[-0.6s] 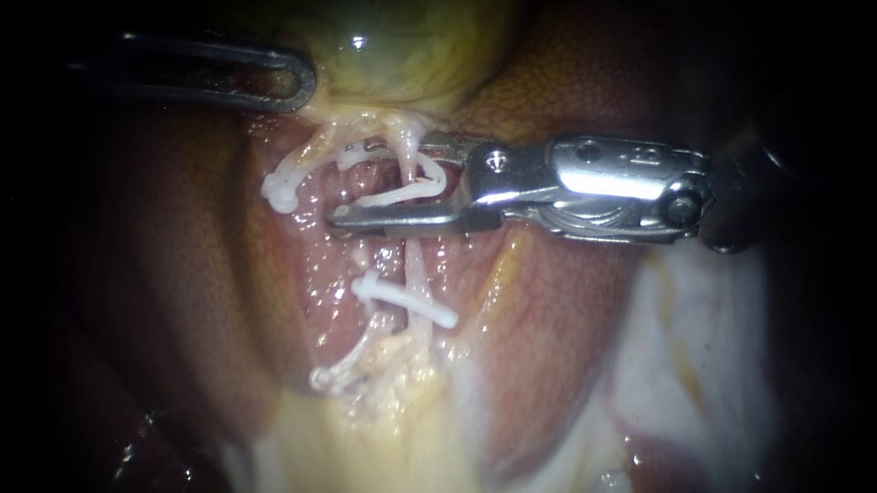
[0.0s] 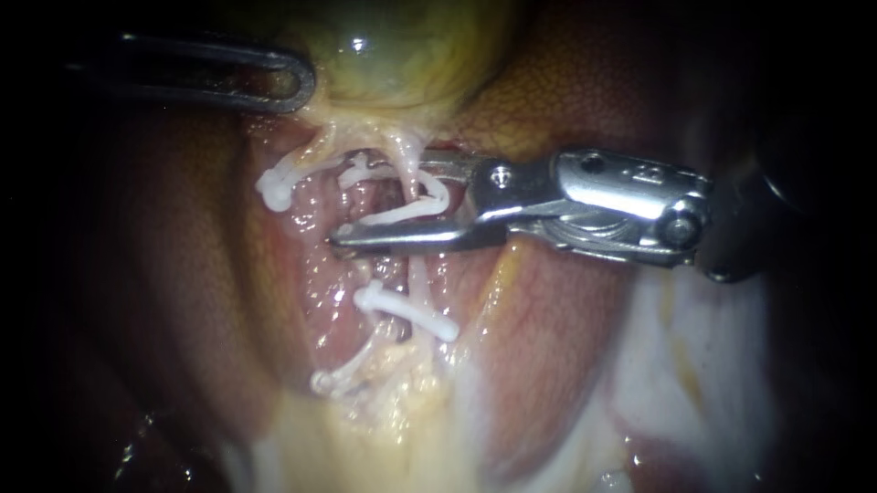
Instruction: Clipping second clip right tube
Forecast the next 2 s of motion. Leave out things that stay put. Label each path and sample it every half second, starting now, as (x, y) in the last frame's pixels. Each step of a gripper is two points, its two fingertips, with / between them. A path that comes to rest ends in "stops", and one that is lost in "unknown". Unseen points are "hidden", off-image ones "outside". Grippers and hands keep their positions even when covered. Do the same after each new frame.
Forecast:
white surgical clip: (393, 194) (391, 259) (385, 310) (377, 316) (380, 293)
closed white surgical clip: (407, 311) (404, 320) (388, 325) hidden (399, 325)
right gripper: (345, 160)/(330, 241) (337, 223)/(329, 308) (322, 285)/(336, 371) (314, 301)/(321, 355) (308, 288)/(310, 315)

